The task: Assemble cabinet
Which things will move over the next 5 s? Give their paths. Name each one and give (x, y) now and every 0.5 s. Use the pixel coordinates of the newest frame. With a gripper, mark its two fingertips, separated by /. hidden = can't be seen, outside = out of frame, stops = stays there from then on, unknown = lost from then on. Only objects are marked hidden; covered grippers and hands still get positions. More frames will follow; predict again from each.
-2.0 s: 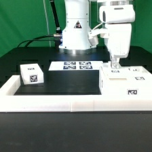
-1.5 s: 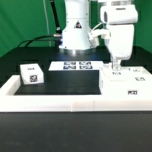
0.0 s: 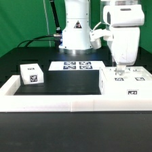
gripper: (119, 76)/(116, 70) (110, 63)/(111, 57) (111, 60)/(116, 56) (109, 61)/(118, 56) (105, 65)/(125, 61) (104, 65)/(129, 61) (104, 73)/(131, 70) (104, 74)/(131, 71) (108, 81)/(134, 78) (105, 83)/(131, 80) (104, 84)/(122, 82)

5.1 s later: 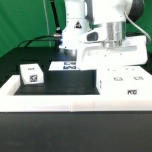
white cabinet door: (115, 75) (113, 73) (112, 71) (112, 66) (114, 64) (114, 64) (118, 63) (117, 64) (115, 76) stops
white cabinet body: (124, 82) (122, 81) (122, 78) (122, 73) (124, 70) (124, 70) (128, 68) (126, 67) (124, 72) stops
gripper: (107, 84)/(119, 82) (112, 83)/(113, 83) (113, 77)/(113, 77) (115, 62)/(116, 62) (118, 53)/(119, 53) (118, 52)/(119, 52) (123, 43)/(123, 43) (122, 42)/(122, 42) (125, 36)/(125, 36) (116, 39)/(131, 37) (71, 48)/(97, 46)

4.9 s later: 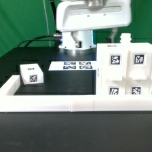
white cabinet top block: (32, 74) (32, 74) (32, 74) (32, 74) (32, 74) (32, 74) (31, 74) (32, 70) (47, 52) (71, 37) (82, 34)
gripper: (79, 48)/(105, 45) (47, 51)/(74, 48) (47, 51)/(74, 48) (25, 58)/(49, 54) (18, 68)/(43, 63) (15, 75)/(40, 71) (19, 75)/(36, 72) (19, 74)/(36, 71) (36, 52)/(53, 50) (60, 37)/(79, 35) (66, 36)/(85, 34)

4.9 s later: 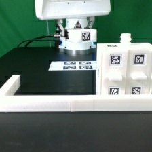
white cabinet door: (115, 76) (115, 76) (115, 76) (115, 76) (115, 76) (115, 76) (116, 75) (118, 75) stops
white cabinet top block: (79, 36) (93, 28) (106, 21) (116, 19) (123, 23) (126, 27) (128, 29) (130, 31) stops
gripper: (66, 36)/(85, 34) (76, 28)/(96, 27) (96, 19)/(115, 18) (99, 21)/(119, 19) (110, 24)/(130, 23) (111, 28)/(131, 26) (113, 29)/(133, 27) (116, 34)/(135, 31) (116, 34)/(135, 32) (116, 34)/(135, 32) (115, 34)/(138, 32)

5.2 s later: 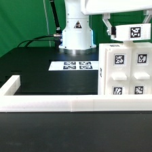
white cabinet door: (119, 76) (120, 76) (122, 75) (121, 75) (121, 74) (120, 74) stops
white cabinet body: (127, 72) (128, 72) (130, 71) (130, 71) (130, 71) (129, 71) stops
gripper: (115, 34)/(139, 32) (119, 34)/(144, 32) (123, 34)/(146, 32) (127, 33)/(143, 32) (133, 33)/(140, 34) (138, 33)/(138, 34) (139, 23)/(143, 22) (138, 21)/(148, 18) (131, 23)/outside (129, 22)/outside (128, 22)/outside

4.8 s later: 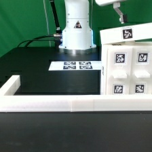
gripper: (128, 22)/outside (128, 21)/outside (130, 22)/outside (130, 25)/(141, 23) (125, 34)/(135, 30) (126, 36)/(134, 33) (122, 37)/(133, 34) (117, 37)/(137, 34) (116, 38)/(141, 34) (118, 38)/(143, 34) (119, 38)/(141, 34)

